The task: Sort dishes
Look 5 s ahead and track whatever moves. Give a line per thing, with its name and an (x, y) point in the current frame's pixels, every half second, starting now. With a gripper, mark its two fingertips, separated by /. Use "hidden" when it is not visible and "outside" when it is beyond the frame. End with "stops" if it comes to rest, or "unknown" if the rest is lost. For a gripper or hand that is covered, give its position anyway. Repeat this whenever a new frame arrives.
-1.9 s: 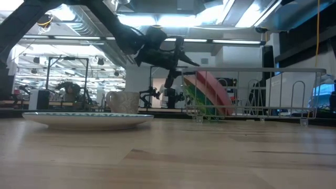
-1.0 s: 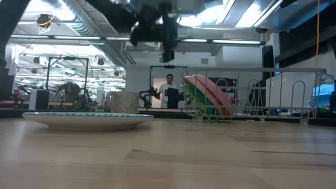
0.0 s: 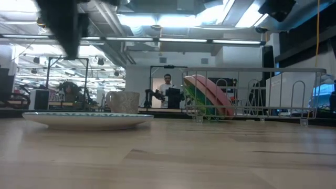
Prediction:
white plate with blue patterned rim: (88, 120) (88, 120) (88, 120) (88, 120) (93, 120) (94, 120) (102, 119) (105, 117) (114, 106) (119, 96) (124, 89)
robot's left gripper: (75, 57)/(73, 50) (10, 93)/outside (50, 91)/(29, 89) (51, 120)/(32, 127) (71, 115)/(61, 121) (71, 117)/(62, 122) (82, 118)/(76, 122) (84, 119)/(84, 119) (95, 92)/(95, 92) (100, 72)/(100, 72) (105, 57)/(105, 57)
robot's right gripper: outside/(261, 11) (255, 17)/(248, 30) (249, 31)/(243, 42) (245, 27)/(240, 39) (240, 24)/(235, 36) (239, 23)/(235, 35) (239, 23)/(235, 35) (239, 23)/(234, 35) (231, 8)/(224, 21) (195, 53)/(189, 60) (186, 61)/(179, 64)

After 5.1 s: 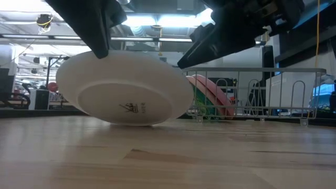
white plate with blue patterned rim: (124, 88) (135, 84) (139, 81) (140, 80) (141, 75) (141, 71) (145, 70) (151, 69) (147, 66) (139, 62) (126, 54)
robot's left gripper: (107, 56)/(107, 56) (125, 44)/(125, 44) (129, 41)/(129, 41) (128, 42)/(127, 41) (133, 43)/(130, 37) (139, 56)/(135, 50) (140, 59)/(138, 58) (140, 60)/(138, 59) (139, 45)/(138, 43) (126, 35)/(125, 33) (116, 17)/(115, 16)
robot's right gripper: (186, 61)/(178, 64) (188, 62)/(180, 66) (184, 71)/(178, 73) (183, 67)/(181, 68) (178, 52)/(177, 52) (172, 25)/(171, 26) (173, 27)/(172, 28) (177, 22)/(170, 31) (176, 10)/(169, 23) (199, 19)/(191, 25) (205, 22)/(201, 23)

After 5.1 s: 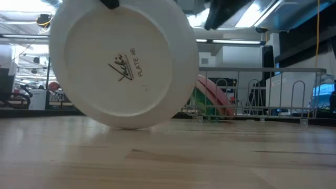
white plate with blue patterned rim: (124, 53) (160, 12) (251, 1) (224, 40) (219, 72) (219, 78) (219, 82) (220, 87) (223, 94) stops
robot's left gripper: (114, 11)/(113, 10) outside outside (213, 18)/(213, 17) (211, 56)/(211, 56) (209, 57)/(209, 56) (207, 59)/(207, 59) (207, 63)/(208, 61) (205, 63)/(208, 60) (204, 48)/(206, 44) (161, 25)/(163, 23)
robot's right gripper: (210, 27)/(206, 27) outside outside outside outside outside outside outside outside outside (289, 3)/(287, 11)

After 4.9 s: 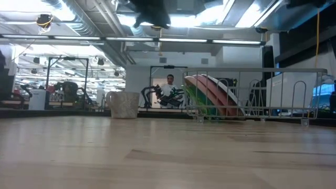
robot's left gripper: (170, 29)/(173, 26) (122, 49)/(124, 46) (116, 70)/(116, 68) (115, 47)/(115, 44) (94, 38)/(93, 35) (86, 47)/(85, 44) (88, 59)/(87, 57) (88, 60)/(88, 59) stops
robot's right gripper: outside/(288, 2) (278, 25)/(275, 33) (272, 44)/(268, 53) (270, 39)/(267, 48) (275, 31)/(271, 41) (285, 26)/(279, 36) (284, 31)/(279, 41) (285, 32)/(280, 41) (281, 34)/(277, 43) stops

